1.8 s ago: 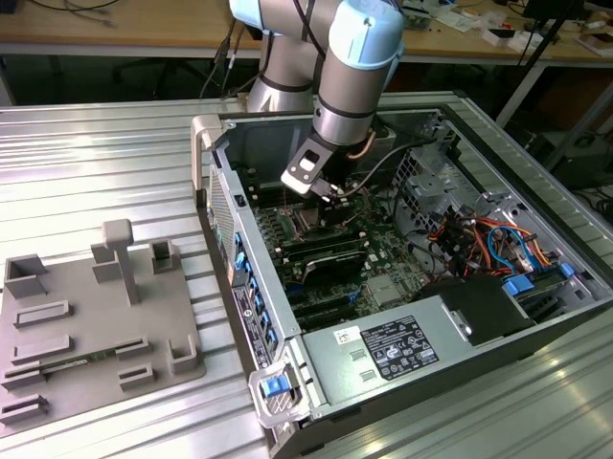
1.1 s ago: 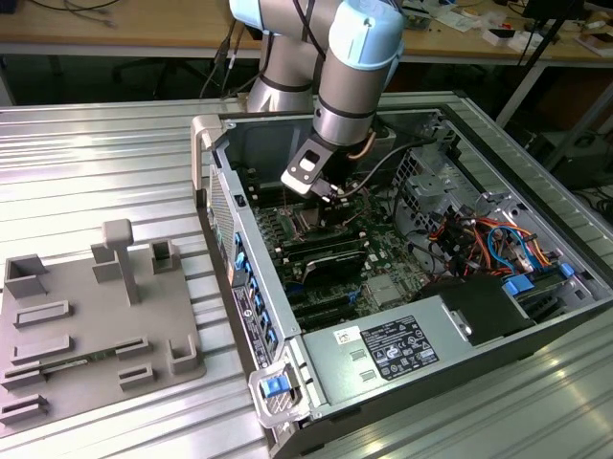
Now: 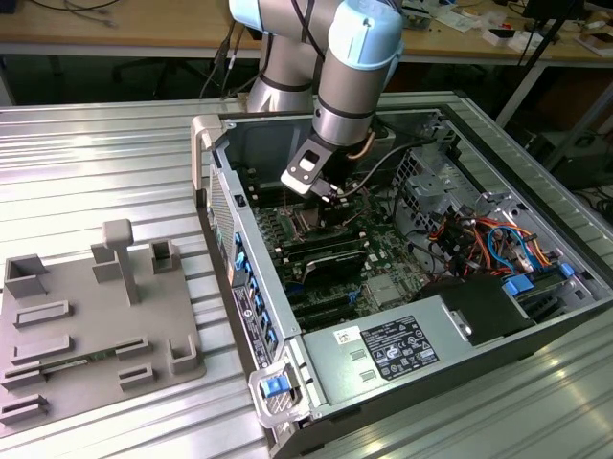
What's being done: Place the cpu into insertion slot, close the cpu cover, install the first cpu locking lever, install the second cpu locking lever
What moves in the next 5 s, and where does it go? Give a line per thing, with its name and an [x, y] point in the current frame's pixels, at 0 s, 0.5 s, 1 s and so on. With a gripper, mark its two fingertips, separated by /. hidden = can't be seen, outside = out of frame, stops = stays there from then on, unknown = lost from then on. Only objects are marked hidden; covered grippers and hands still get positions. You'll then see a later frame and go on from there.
gripper: [323, 227]/[312, 208] [323, 227]/[312, 208] [324, 228]/[312, 206] [324, 228]/[312, 206] [324, 227]/[312, 205] [325, 226]/[312, 204] [326, 222]/[313, 200] [326, 218]/[315, 199] [322, 213]/[318, 206] stops

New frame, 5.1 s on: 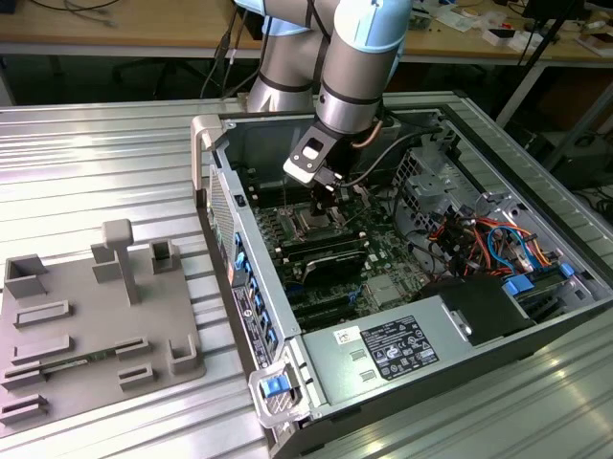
gripper: [320, 209]/[320, 209] [319, 212]/[319, 211] [319, 212]/[319, 212] [321, 209]/[320, 209] [320, 209]/[320, 209] [320, 209]/[320, 209] [320, 209]/[320, 209] [321, 208]/[321, 208] [325, 207]/[325, 207] [328, 201]/[328, 201] [330, 195]/[330, 195]

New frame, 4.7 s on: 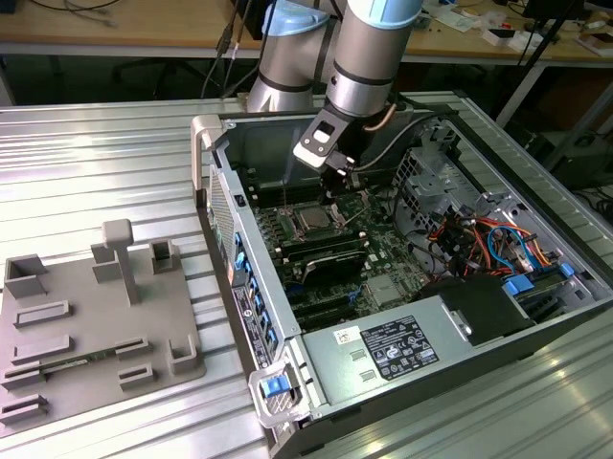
gripper: [329, 198]/[329, 198] [331, 194]/[330, 194] [334, 194]/[334, 193] [334, 194]/[334, 193] [334, 194]/[334, 193] [337, 193]/[337, 193] [341, 192]/[341, 191] [349, 190]/[349, 190] [353, 188]/[352, 188] [359, 184]/[359, 184] [369, 182]/[368, 182]

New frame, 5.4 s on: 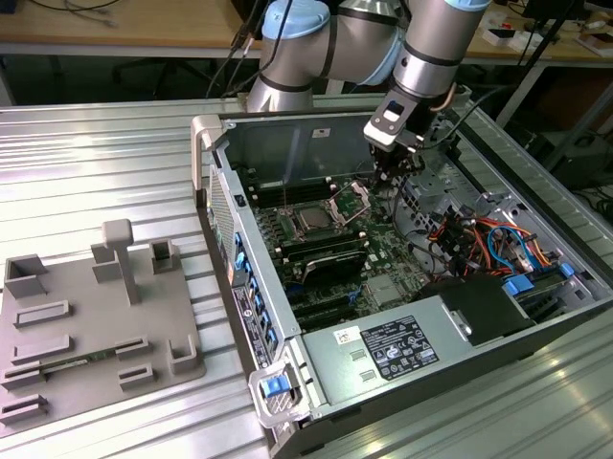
gripper: [380, 181]/[380, 181] [375, 188]/[375, 188] [375, 189]/[375, 188] [375, 189]/[375, 188] [372, 189]/[372, 189] [368, 190]/[368, 190] [366, 190]/[366, 190] [366, 190]/[366, 190] [365, 190]/[364, 190] [361, 191]/[360, 191] [358, 192]/[358, 191]

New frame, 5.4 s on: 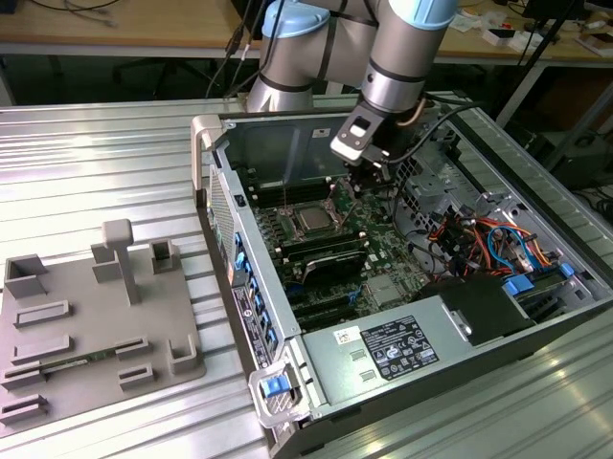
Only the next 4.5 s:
metal CPU socket cover: [341, 202] [340, 202] [338, 202] [337, 202] [326, 209] [313, 219] stops
gripper: [355, 192]/[355, 192] [352, 193]/[352, 192] [350, 193]/[350, 193] [349, 193]/[349, 193] [347, 194]/[347, 193] [347, 194]/[347, 193] [345, 194]/[345, 194] [340, 195]/[339, 195] [335, 196]/[335, 196] [328, 197]/[328, 197]

